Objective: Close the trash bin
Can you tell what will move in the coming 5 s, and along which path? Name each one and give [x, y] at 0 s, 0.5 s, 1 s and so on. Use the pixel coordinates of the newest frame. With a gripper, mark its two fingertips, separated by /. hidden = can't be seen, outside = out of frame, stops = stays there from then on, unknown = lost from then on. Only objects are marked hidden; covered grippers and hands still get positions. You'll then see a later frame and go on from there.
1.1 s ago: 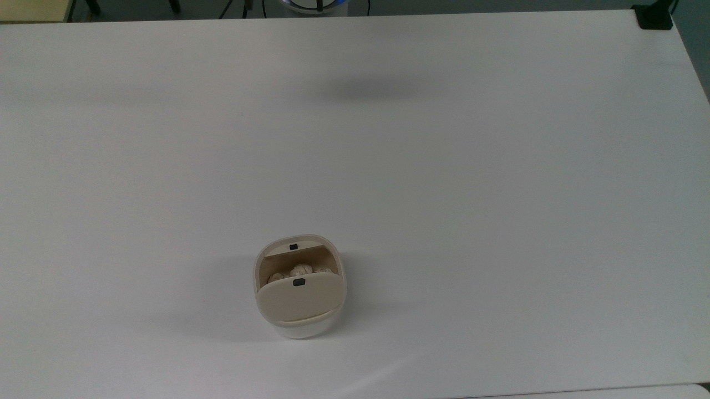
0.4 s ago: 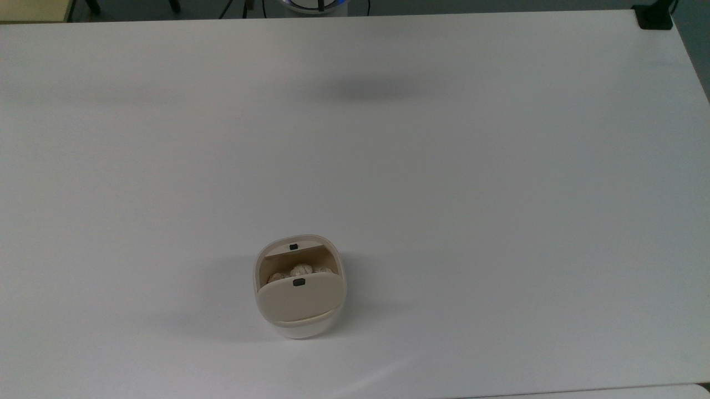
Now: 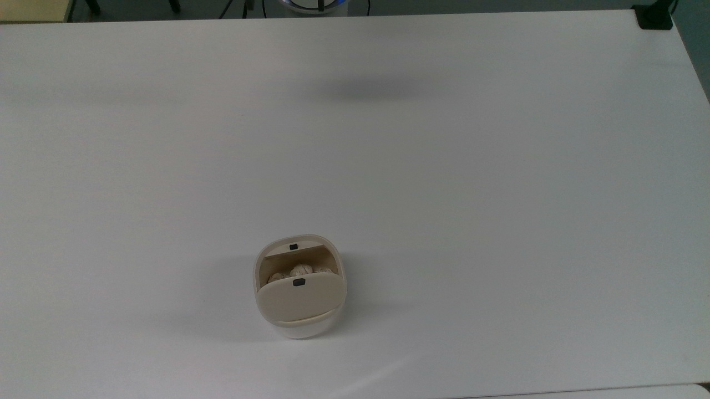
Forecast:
beige trash bin lid: [302, 297] [302, 297] [302, 297] [302, 297] [302, 297] [302, 297] [302, 296] [301, 293] [298, 284] [297, 278] [297, 278]
gripper: [254, 9]/[317, 10] [265, 31]/[312, 33] [294, 112]/[295, 113] [286, 208]/[286, 208] [283, 267]/[283, 267] [287, 288]/[287, 288] [290, 294]/[291, 295] [289, 292]/[289, 292] [286, 273]/[286, 273] [280, 261]/[280, 262] [292, 259]/[293, 259]

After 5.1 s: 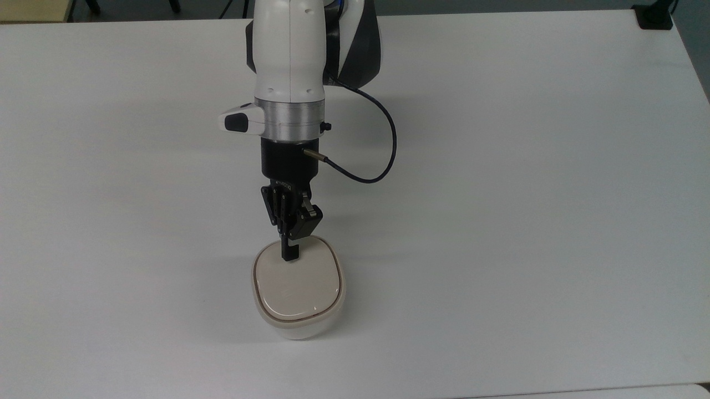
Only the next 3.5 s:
gripper: [291, 258]/[291, 259] [295, 256]/[295, 257] [273, 187]/[273, 187] [270, 39]/[294, 50] outside outside [230, 26]/[294, 23] [238, 26]/[302, 21]

